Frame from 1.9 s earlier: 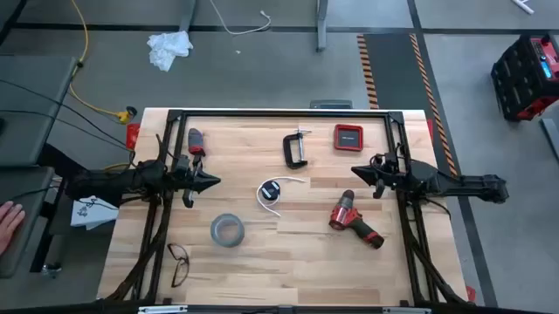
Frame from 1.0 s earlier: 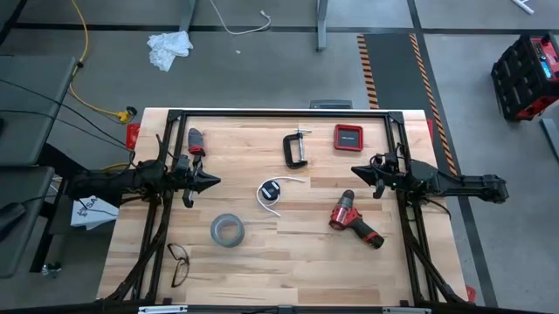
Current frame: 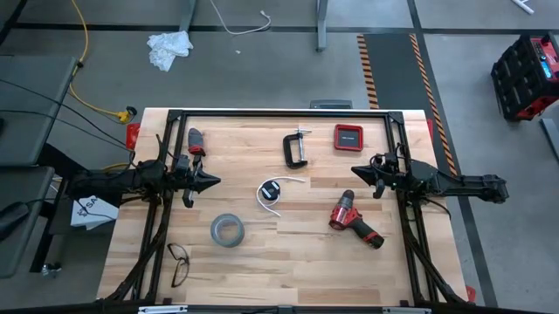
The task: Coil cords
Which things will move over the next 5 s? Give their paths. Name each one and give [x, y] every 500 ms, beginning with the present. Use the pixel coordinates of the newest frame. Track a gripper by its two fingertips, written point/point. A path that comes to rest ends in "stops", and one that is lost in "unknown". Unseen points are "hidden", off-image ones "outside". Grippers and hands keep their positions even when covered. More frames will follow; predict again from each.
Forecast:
robot's left gripper: [220, 181]/[220, 181] [220, 181]/[220, 181] [220, 181]/[220, 181] [211, 153]/[211, 153] [246, 169]/[246, 169] [267, 167]/[267, 167] [260, 173]/[263, 174] [263, 179]/[270, 181] [267, 184]/[275, 186] [272, 191]/[273, 191] [272, 180]/[272, 180]
robot's right gripper: [350, 169]/[350, 169] [350, 169]/[350, 169] [350, 169]/[350, 169] [350, 169]/[350, 169] [350, 169]/[350, 169] [367, 145]/[367, 145] [334, 166]/[335, 165] [332, 170]/[336, 166] [332, 170]/[336, 166] [333, 169]/[336, 164] [321, 172]/[322, 166]

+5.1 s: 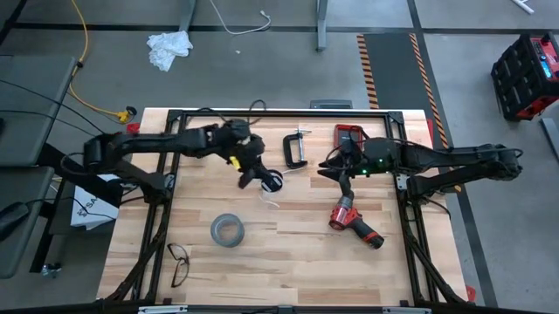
black cord spool: [272, 181] [268, 187] [272, 176] [272, 173] [273, 172] [277, 172] [280, 173] [269, 160] [260, 173] [274, 175] [257, 171]
white cord: [273, 186] [270, 194] [274, 186] [273, 183] [274, 182] [276, 182] [277, 183] [272, 172] [267, 168] [278, 165] [276, 160]
robot's left gripper: [270, 179]/[270, 179] [264, 185]/[264, 185] [268, 176]/[268, 176] [268, 173]/[268, 173] [271, 169]/[271, 169] [269, 177]/[269, 177] [276, 176]/[276, 176] [263, 155]/[263, 155] [256, 178]/[256, 178] [273, 167]/[273, 167] [252, 158]/[252, 158]
robot's right gripper: [317, 172]/[318, 166] [297, 178]/[296, 171] [290, 185]/[289, 179] [288, 179]/[288, 173] [287, 177]/[287, 170] [288, 172]/[288, 172] [279, 168]/[279, 168] [294, 175]/[294, 175] [294, 155]/[294, 155] [295, 148]/[295, 148] [306, 167]/[306, 167]

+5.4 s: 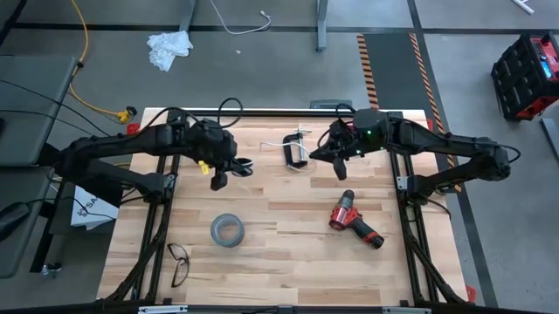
black cord spool: [243, 167] [262, 185] [274, 198] [276, 200] [276, 200] [277, 200] [278, 190] [280, 184] stops
white cord: [275, 157] [289, 177] [307, 186] [310, 187] [310, 187] [310, 187] [311, 185] [314, 182] [319, 181] stops
robot's left gripper: [241, 167]/[241, 167] [246, 166]/[246, 169] [248, 173]/[250, 182] [251, 180]/[249, 192] [252, 183]/[246, 193] [252, 190]/[251, 191] [252, 185]/[252, 185] [267, 184]/[267, 184] [284, 183]/[284, 183] [281, 181]/[281, 181] [281, 177]/[281, 179]
robot's right gripper: [310, 157]/[310, 157] [336, 179]/[337, 178] [345, 178]/[349, 170] [351, 193]/[354, 183] [340, 194]/[344, 185] [338, 194]/[341, 187] [310, 186]/[312, 180] [300, 192]/[303, 186] [326, 167]/[330, 160] [331, 163]/[335, 156] [331, 162]/[335, 156]

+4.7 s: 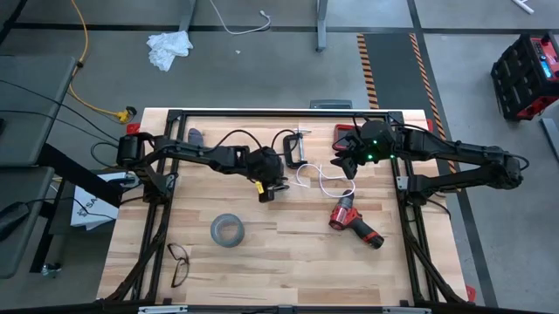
black cord spool: [279, 183] [279, 183] [277, 191] [277, 200] [278, 200] [282, 200] [294, 211] [314, 260] [316, 284] [324, 285] [324, 285]
robot's left gripper: [280, 180]/[280, 180] [280, 178]/[281, 181] [278, 179]/[279, 185] [272, 185]/[273, 190] [267, 188]/[270, 191] [271, 194]/[274, 196] [272, 199]/[275, 201] [271, 203]/[273, 205] [264, 212]/[265, 216] [266, 205]/[265, 209] [268, 216]/[267, 221]
robot's right gripper: [331, 162]/[335, 156] [331, 162]/[335, 156] [331, 162]/[335, 156] [319, 191]/[323, 185] [318, 193]/[321, 187] [319, 193]/[323, 187] [319, 192]/[323, 186] [330, 203]/[333, 196] [329, 250]/[333, 246] [328, 279]/[333, 278] [334, 286]/[339, 285]

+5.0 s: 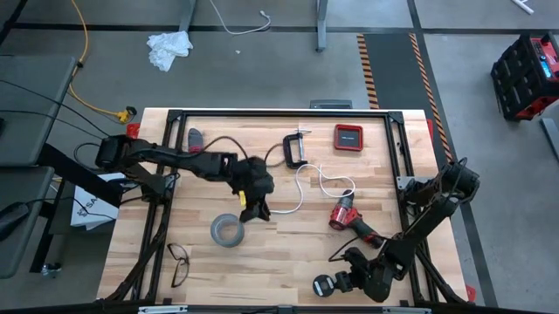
black cord spool: [324, 285] [324, 285] [324, 285] [314, 259] [302, 227] [291, 203] [284, 198] [281, 201] [280, 202] [277, 200] [274, 199]
robot's left gripper: [268, 216]/[267, 221] [276, 242]/[276, 247] [274, 254]/[275, 258] [278, 244]/[279, 248] [267, 183]/[268, 188] [254, 181]/[254, 186] [243, 191]/[243, 195] [253, 180]/[254, 184] [253, 181]/[255, 186] stops
robot's right gripper: [334, 286]/[339, 285] [328, 281]/[334, 280] [328, 285]/[333, 283] [324, 286]/[325, 285] [315, 257]/[315, 257] [292, 198]/[292, 198] [282, 202]/[282, 202] [281, 207]/[281, 207] [279, 202]/[278, 197] [276, 201]/[276, 196] [277, 196]/[277, 191]

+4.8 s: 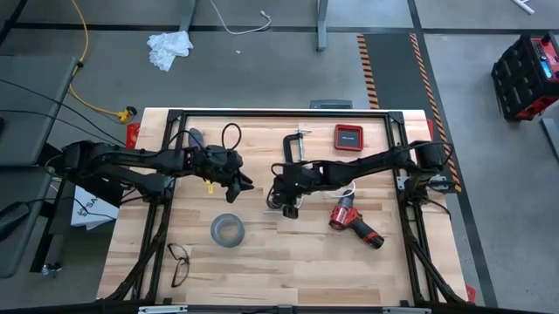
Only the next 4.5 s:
robot's left gripper: [251, 182]/[253, 187] [249, 195]/[249, 200] [245, 203]/[246, 208] [245, 204]/[246, 210] [245, 204]/[246, 210] [247, 202]/[248, 207] [254, 189]/[254, 195] [255, 186]/[255, 192] [255, 188]/[255, 194] [249, 191]/[250, 197]
robot's right gripper: [272, 200]/[272, 195] [296, 210]/[295, 205] [293, 218]/[292, 213] [292, 214]/[292, 210] [292, 215]/[291, 210] [301, 222]/[301, 222] [294, 209]/[294, 209] [294, 192]/[294, 192] [297, 200]/[297, 200] [275, 221]/[275, 215]

